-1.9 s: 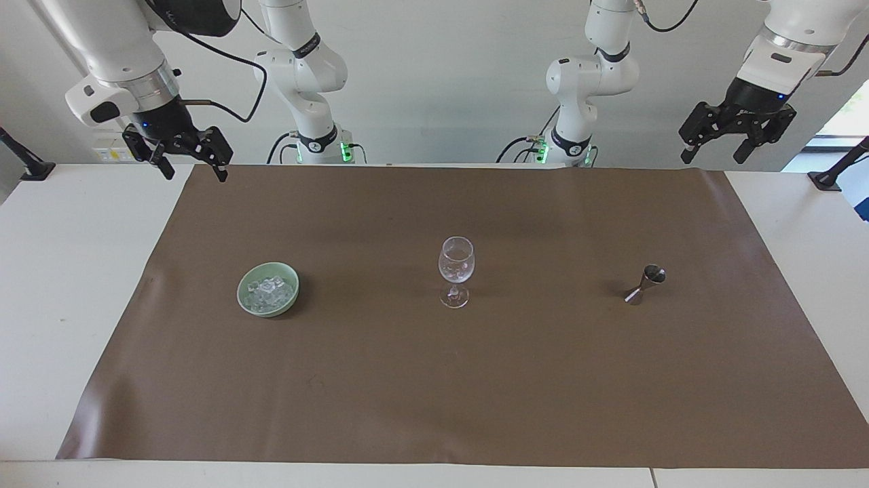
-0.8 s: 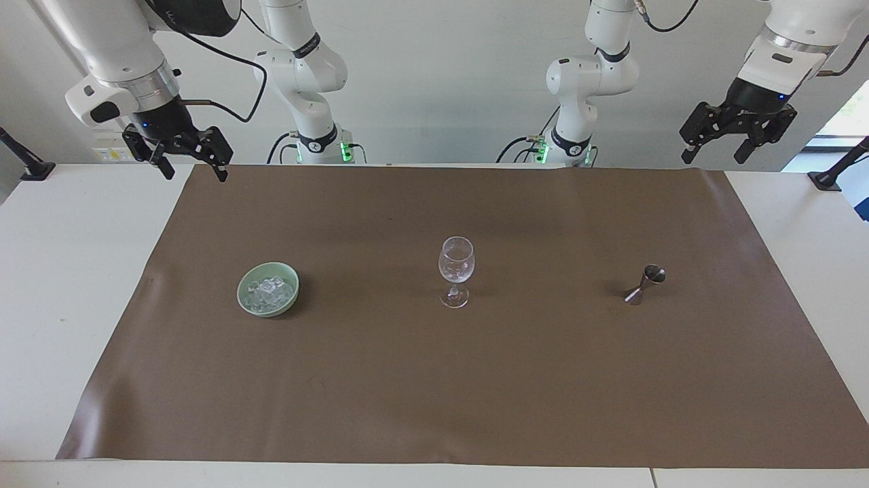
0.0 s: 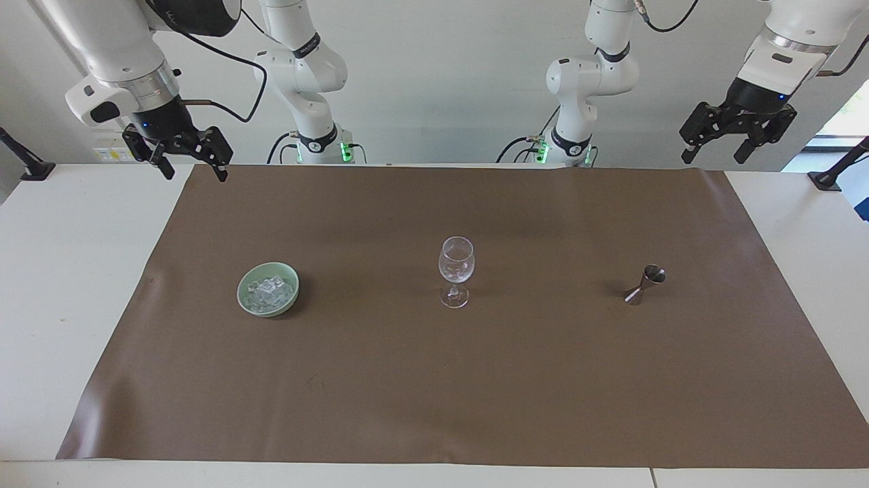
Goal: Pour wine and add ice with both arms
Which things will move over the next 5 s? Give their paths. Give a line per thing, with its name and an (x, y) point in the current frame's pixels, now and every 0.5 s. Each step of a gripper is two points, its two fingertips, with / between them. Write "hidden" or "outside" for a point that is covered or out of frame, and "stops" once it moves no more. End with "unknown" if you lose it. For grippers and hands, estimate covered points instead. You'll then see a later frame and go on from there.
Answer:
robot's left gripper: (690, 160)/(738, 159) (683, 159)/(732, 159) (687, 166)/(736, 166) (715, 218)/(762, 215) (726, 257)/(760, 250) (721, 279)/(734, 259) (719, 287)/(713, 259) (703, 291)/(687, 260) (684, 292)/(663, 261) (679, 294)/(655, 264) (671, 297)/(646, 267)

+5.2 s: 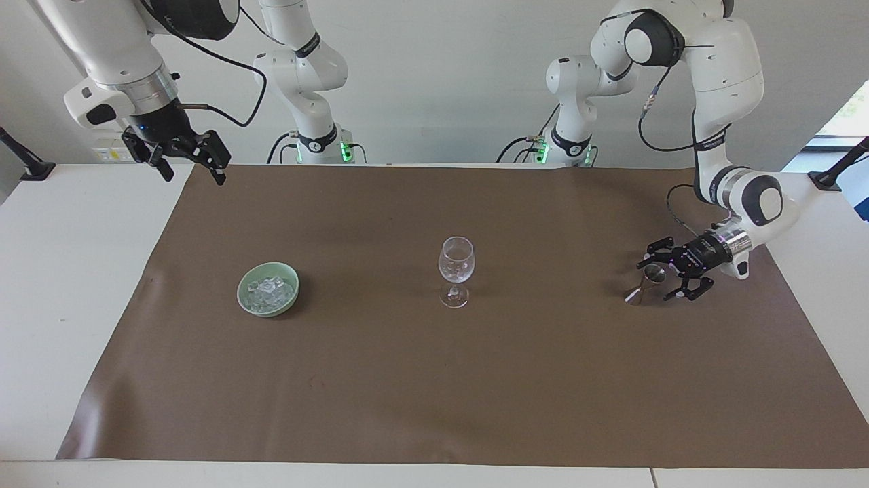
metal jigger: (645, 285) (645, 285) (645, 285) (643, 282) (645, 283) (652, 284) (652, 280) (629, 269) (587, 259) (541, 252) (517, 247)
robot's left gripper: (665, 298)/(640, 269) (662, 300)/(635, 272) (654, 300)/(629, 273) (642, 293)/(633, 284) (643, 293)/(637, 286) (653, 296)/(646, 289) (652, 290)/(645, 282) (631, 280)/(624, 272) (588, 271)/(582, 263) (540, 263)/(535, 256) (519, 259)/(513, 252)

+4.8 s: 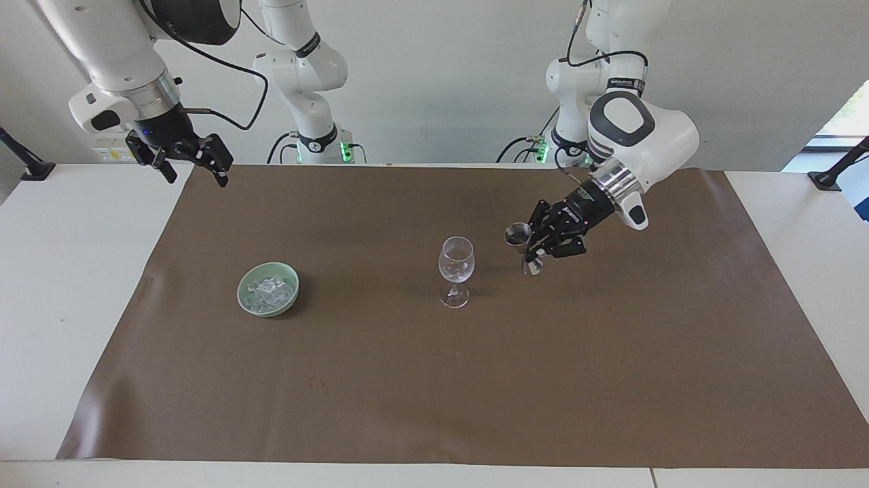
metal jigger: (524, 248) (509, 247) (499, 245) (495, 248) (494, 250) (496, 252) (495, 251) (492, 250) (488, 248) stops
robot's left gripper: (528, 260)/(522, 253) (511, 258)/(506, 251) (501, 256)/(498, 251) (495, 255)/(493, 251) (496, 258)/(495, 254) (498, 260)/(497, 257) (495, 260)/(496, 257) (492, 258)/(495, 257) (486, 255)/(491, 254) stops

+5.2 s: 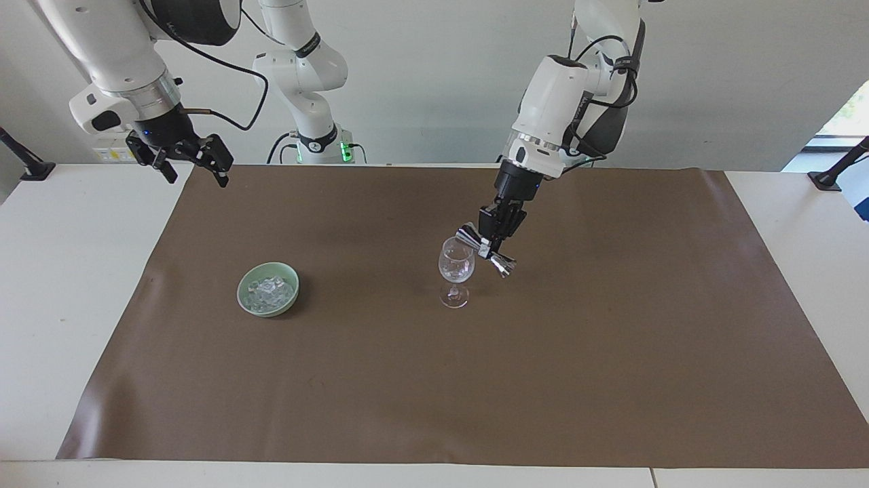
metal jigger: (486, 249) (502, 259) (553, 267) (609, 267) (644, 270) (668, 278) (683, 287) (680, 289) (669, 286) stops
clear ice cube: (266, 286) (266, 286) (266, 286) (266, 286) (266, 286) (266, 286) (266, 286) (266, 286) (266, 286) (262, 280) (257, 252)
robot's left gripper: (484, 257)/(490, 256) (502, 267)/(503, 263) (554, 277)/(552, 271) (613, 278)/(607, 271) (648, 280)/(642, 272) (668, 289)/(661, 280) (685, 301)/(678, 293) (680, 300)/(672, 293) (669, 296)/(662, 289) (664, 294)/(658, 288) (678, 300)/(657, 279)
robot's right gripper: (175, 180)/(223, 183) (175, 180)/(223, 183) (183, 187)/(231, 188) (212, 241)/(260, 232) (230, 278)/(273, 264) (242, 290)/(282, 275) (251, 292)/(281, 280) (255, 292)/(280, 282) (261, 291)/(274, 285) (256, 289)/(271, 284) (252, 258)/(268, 255)

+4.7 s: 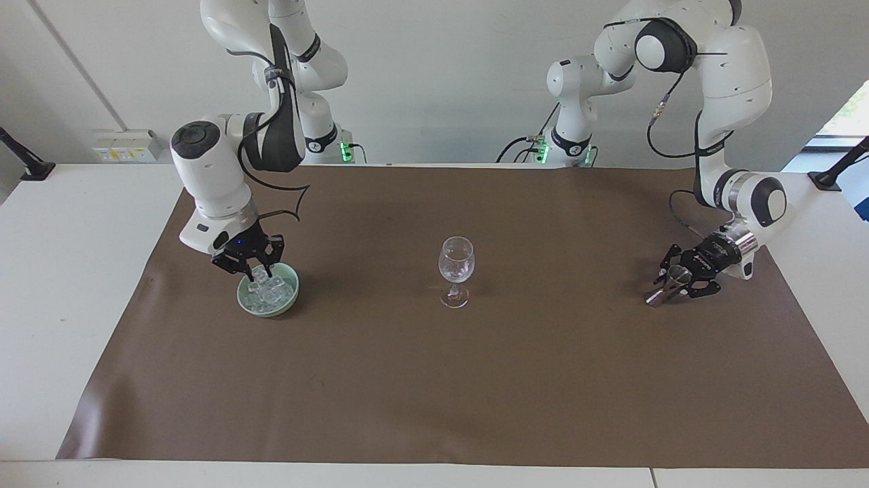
clear ice cube: (259, 274) (255, 236) (284, 219) (320, 205) (378, 206) (428, 224) (452, 238) (458, 248) stops
robot's left gripper: (670, 297)/(658, 284) (690, 303)/(661, 275) (696, 299)/(669, 269) (722, 294)/(698, 264) (764, 280)/(742, 252) (733, 250)/(730, 227) (710, 214)/(726, 197) (719, 190)/(748, 181) (693, 178)/(734, 174) (678, 164)/(723, 163) (680, 162)/(726, 160)
robot's right gripper: (253, 279)/(269, 276) (248, 240)/(264, 237) (258, 213)/(275, 211) (313, 207)/(330, 206) (371, 209)/(387, 208) (422, 228)/(438, 227) (451, 241)/(466, 239) (451, 254)/(467, 252) stops

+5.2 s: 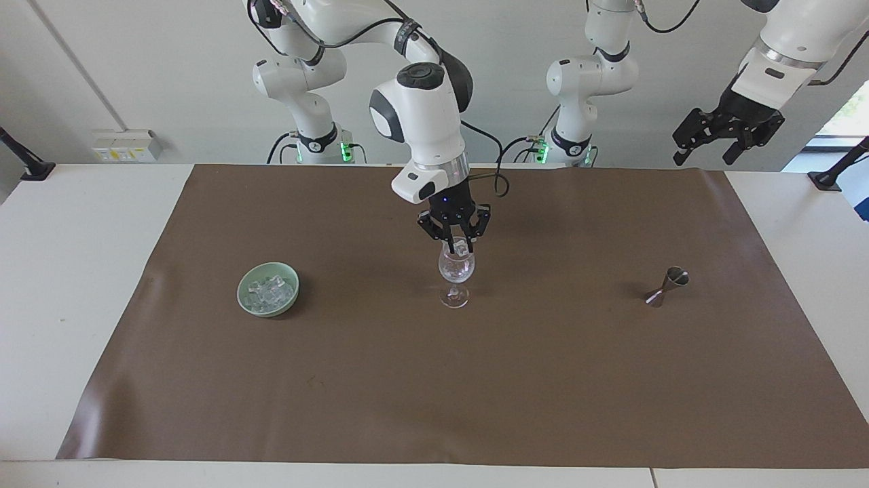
clear ice cube: (460, 248) (459, 257) (458, 270) stops
robot's left gripper: (681, 161)/(727, 160) (681, 161)/(727, 160) (690, 144)/(738, 143) (702, 87)/(753, 86) (699, 88)/(749, 88) (691, 119)/(740, 119) (686, 180)/(733, 179) (681, 197)/(727, 197) (677, 198)/(724, 198) stops
robot's right gripper: (454, 251)/(470, 250) (452, 251)/(472, 250) (443, 249)/(480, 246) (421, 244)/(466, 242) (347, 239)/(394, 241) (295, 218)/(344, 223) (264, 189)/(311, 196) (234, 169)/(279, 176) (222, 170)/(266, 178) (201, 172)/(246, 178) (199, 172)/(243, 179)

